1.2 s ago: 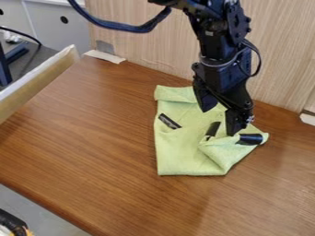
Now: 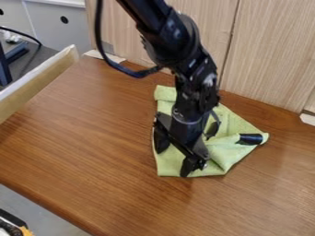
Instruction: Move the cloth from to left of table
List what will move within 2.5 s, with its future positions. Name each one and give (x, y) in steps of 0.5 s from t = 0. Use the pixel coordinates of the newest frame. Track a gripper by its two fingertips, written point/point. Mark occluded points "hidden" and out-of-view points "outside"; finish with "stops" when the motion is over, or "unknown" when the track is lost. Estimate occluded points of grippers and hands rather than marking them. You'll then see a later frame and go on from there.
green cloth with black tape: (201, 133) (193, 131) (155, 121) (117, 111) (107, 109) (103, 108)
black robot gripper: (158, 153)/(183, 177) (153, 155)/(177, 174) (120, 147)/(147, 162) (87, 140)/(116, 149) (83, 130)/(113, 139) (86, 118)/(118, 130)

